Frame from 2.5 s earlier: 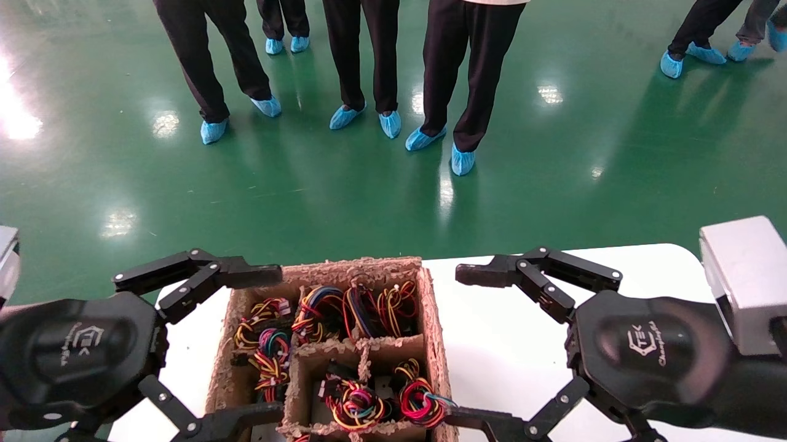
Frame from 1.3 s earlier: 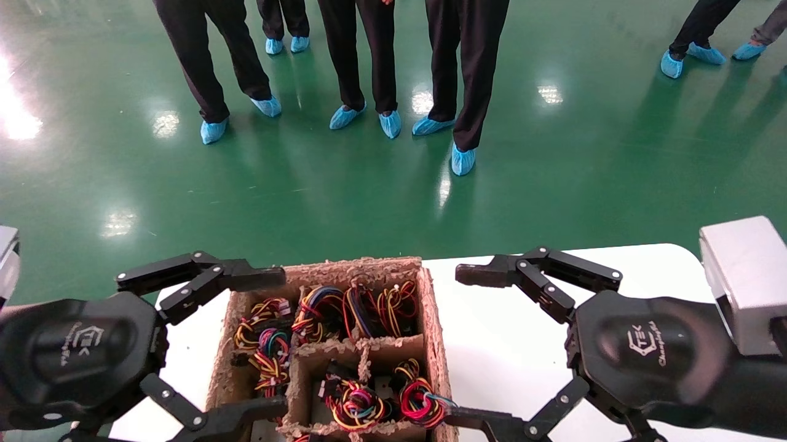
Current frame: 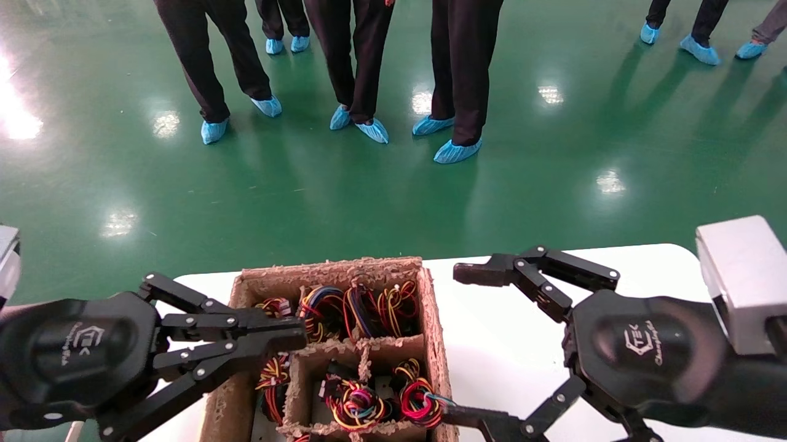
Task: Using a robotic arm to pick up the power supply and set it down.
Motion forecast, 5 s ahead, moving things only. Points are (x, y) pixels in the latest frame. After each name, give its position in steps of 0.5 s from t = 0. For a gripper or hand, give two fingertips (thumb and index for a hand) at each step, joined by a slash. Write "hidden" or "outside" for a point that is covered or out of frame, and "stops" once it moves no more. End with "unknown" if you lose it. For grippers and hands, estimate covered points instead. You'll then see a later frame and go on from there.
grey power supply with coloured cables: (407, 395) (407, 395) (407, 395) (407, 395) (407, 395) (406, 394) (403, 391) (400, 382) (395, 345) (393, 246) (447, 146)
human hand on the left: outside outside (300, 47)/(293, 53) (292, 37)/(286, 42) (282, 26)/(279, 29) (249, 21)/(249, 25) (202, 23)/(205, 28) (164, 23)/(170, 31) outside outside outside
human hand on the right: outside outside outside outside (391, 45)/(384, 55) (361, 46)/(353, 56) (310, 47)/(302, 56) (269, 48)/(262, 56) (267, 46)/(260, 55) (243, 40)/(243, 49) (207, 23)/(212, 33)
robot's right gripper: (472, 416)/(475, 307) (453, 438)/(459, 342) outside/(452, 389) outside/(440, 381) outside/(432, 389) (424, 425)/(426, 402) (420, 405)/(421, 398) (418, 369)/(418, 364) (414, 282)/(415, 277) (406, 154)/(408, 148) outside

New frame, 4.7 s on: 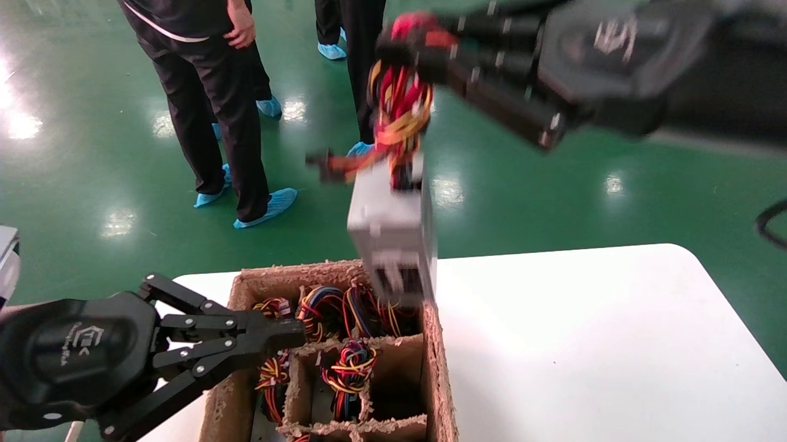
grey power supply with coloured cables: (393, 189) (483, 117) (607, 146) (686, 204) (686, 230) (658, 236) (663, 249) (666, 254) stops
human hand on the right: (228, 36)/(232, 45) (193, 15)/(199, 25) outside outside outside outside outside outside outside outside (200, 43)/(197, 55)
robot's right gripper: (418, 75)/(420, 69) outside (673, 18)/(677, 14) (746, 114)/(750, 112) (746, 156)/(749, 155) (714, 168)/(717, 167) (714, 186)/(717, 186) (725, 205)/(729, 205) (734, 214)/(737, 214) (741, 214)/(747, 214) (732, 215)/(754, 214)

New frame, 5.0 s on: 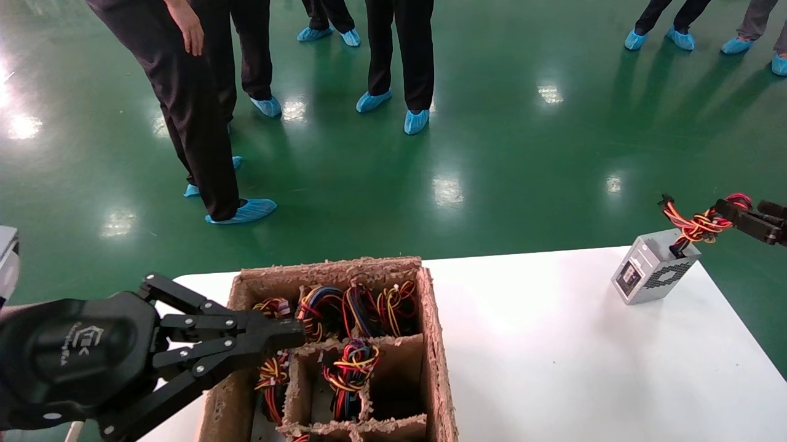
human hand on the right: (200, 43)/(197, 55) (207, 44)/(202, 56) outside outside (176, 72)/(166, 85) (179, 68)/(172, 79) (184, 65)/(178, 76) (189, 64)/(182, 75) (186, 63)/(179, 75) (183, 61)/(176, 73) (179, 59)/(173, 70)
robot's left gripper: (305, 340)/(305, 334) (305, 340)/(305, 334) (305, 340)/(305, 334) (305, 340)/(305, 334) (305, 340)/(305, 334) (305, 340)/(305, 333) (305, 340)/(305, 333) (304, 353)/(303, 322) (296, 383)/(294, 298) (284, 406)/(283, 284) (280, 413)/(280, 280)
robot's right gripper: (732, 215)/(754, 214) (718, 218)/(760, 216) (704, 218)/(752, 215) (699, 208)/(746, 206) (692, 192)/(739, 187) (640, 187)/(681, 174) (577, 204)/(610, 177) (522, 257)/(545, 207) (482, 377)/(489, 282) outside/(474, 323) (476, 430)/(477, 314)

